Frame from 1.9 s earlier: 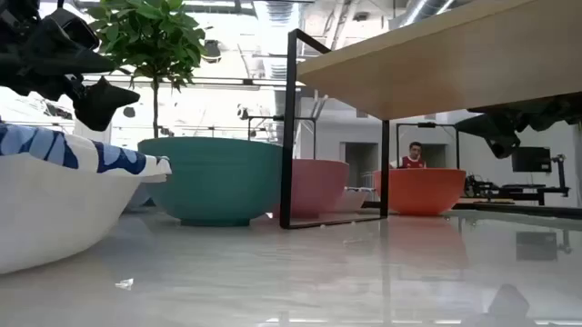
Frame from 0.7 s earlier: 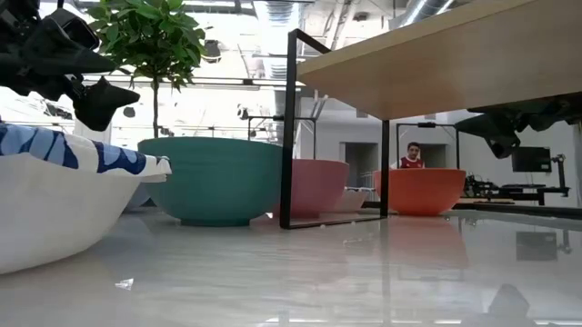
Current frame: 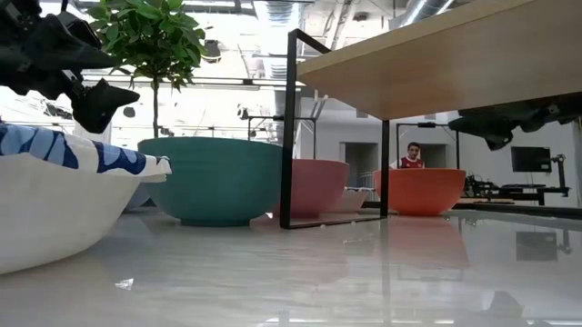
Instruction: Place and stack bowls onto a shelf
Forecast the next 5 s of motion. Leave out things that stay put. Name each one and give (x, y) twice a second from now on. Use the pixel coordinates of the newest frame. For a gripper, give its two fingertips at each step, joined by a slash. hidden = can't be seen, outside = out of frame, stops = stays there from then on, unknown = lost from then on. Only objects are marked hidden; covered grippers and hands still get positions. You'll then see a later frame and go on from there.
orange bowl: (419, 191) (419, 191) (419, 191) (419, 191) (419, 191) (419, 191) (419, 191) (422, 184) (426, 172) (429, 164) hidden
robot's left gripper: (136, 96)/(116, 64) (138, 103)/(126, 67) (154, 70)/(151, 34) (146, 28)/outside outside (172, 49)/(181, 9) (174, 55)/(184, 16) (174, 56)/(184, 17) (171, 65)/(183, 28) (171, 69)/(183, 33) (170, 70)/(183, 35)
robot's right gripper: (455, 135)/(445, 147) (454, 135)/(445, 147) (444, 129)/(442, 150) (438, 73)/(433, 98) (444, 12)/(444, 33) (446, 103)/(461, 108) (446, 158)/(467, 158) (446, 191)/(466, 187) (454, 198)/(454, 198) (455, 133)/(455, 133) (534, 48)/(534, 50)

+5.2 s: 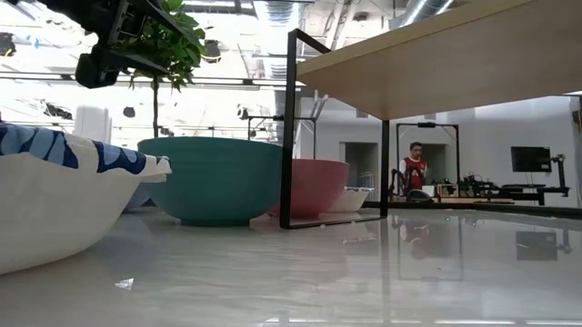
white paper bowl with blue rim: (344, 199) (344, 199) (344, 199) (344, 199) (344, 199) (344, 199) (344, 199) (344, 199) (344, 199) (343, 199) (344, 184)
robot's right gripper: (560, 31)/(560, 33) outside outside outside outside outside (399, 68)/(417, 80) (368, 145)/(387, 149) (357, 194)/(378, 196) (353, 211)/(370, 213) (367, 204)/(368, 204)

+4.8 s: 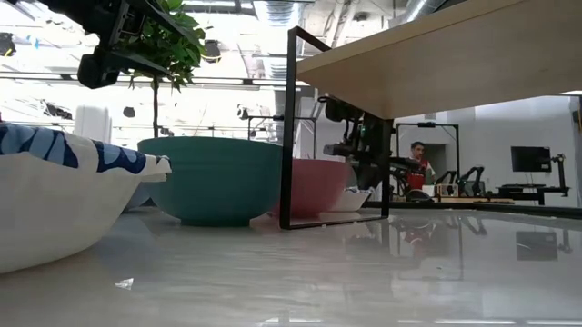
white paper bowl with blue rim: (342, 199) (346, 163) (371, 38) (438, 7) (436, 11) (428, 12) (424, 13) stops
robot's left gripper: (172, 72)/(185, 38) (172, 73)/(186, 39) (172, 72)/(185, 39) (172, 72)/(185, 39) (172, 73)/(185, 39) (170, 72)/(184, 38) (175, 59)/(183, 21) (186, 89)/(191, 76) (216, 124)/(213, 129) (215, 154)/(207, 164) (209, 175)/(199, 187)
robot's right gripper: (362, 212)/(362, 212) (371, 168)/(372, 168) (383, 72)/(383, 73) (473, 22)/(473, 23) (495, 58)/(495, 59) (488, 76)/(487, 80) (471, 43)/(469, 66) (469, 39)/(467, 65) (466, 44)/(465, 68) (462, 47)/(462, 70) (460, 49)/(460, 71)

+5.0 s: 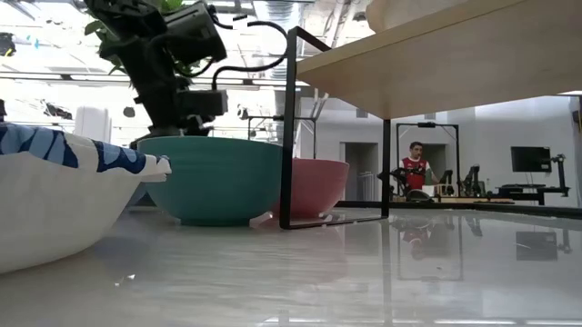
white paper bowl with blue rim: hidden hidden hidden (254, 150) (277, 104) (314, 40) (318, 37) (321, 40) (323, 42) (340, 54) hidden
robot's left gripper: (209, 175)/(199, 187) (208, 184)/(201, 196) (204, 190)/(204, 190) (229, 154)/(229, 154) (256, 96)/(256, 96) (285, 41)/(285, 41) (287, 37)/(287, 37) (290, 38)/(290, 38) (291, 37)/(291, 37) (293, 17)/(289, 27) outside
robot's right gripper: (460, 49)/(460, 71) (459, 49)/(460, 71) (456, 51)/(457, 73) (446, 60)/(449, 78) (419, 73)/(431, 85) (368, 30)/(376, 48) (347, 39)/(356, 63) (348, 43)/(352, 55) (350, 49)/(350, 50) (353, 48)/(353, 48) (411, 8)/(411, 8)

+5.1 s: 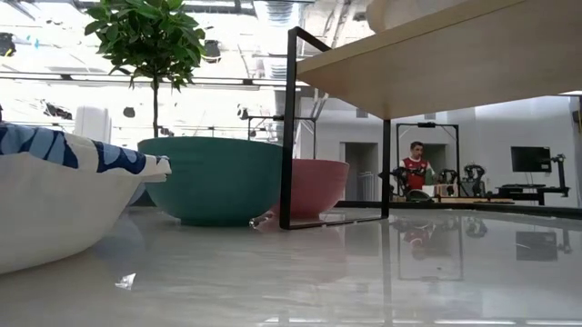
robot's left gripper: outside outside outside outside outside outside outside outside outside outside (181, 32)/(187, 19)
robot's right gripper: outside outside outside outside outside outside outside/(456, 14) (451, 1)/(452, 40) (449, 5)/(452, 42) (459, 44)/(466, 77) (466, 68)/(475, 98)

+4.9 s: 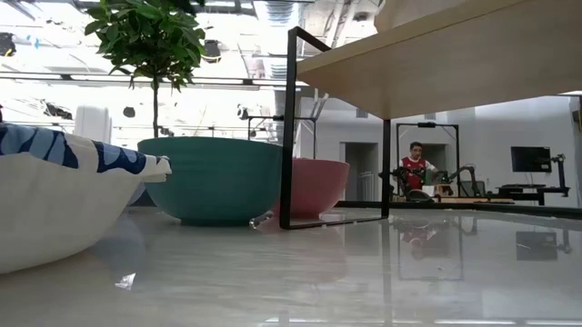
white paper bowl with blue rim: hidden hidden hidden hidden hidden hidden hidden hidden hidden (68, 63) (180, 36)
robot's left gripper: (199, 18)/(205, 8) (105, 60)/(80, 41) (61, 129)/(7, 111) (31, 167)/outside (7, 198)/outside (2, 193)/outside (8, 181)/(0, 180) (6, 131)/(5, 130) (29, 85)/(29, 85) (127, 40)/(127, 40) (228, 7)/(228, 7)
robot's right gripper: (468, 64)/(477, 95) (460, 75)/(469, 104) (459, 77)/(468, 105) (458, 77)/(469, 105) (457, 78)/(467, 106) (457, 78)/(467, 106) (457, 78)/(467, 106) (456, 79)/(466, 107) (455, 79)/(464, 107) (432, 58)/(437, 87) (396, 18)/(394, 46)

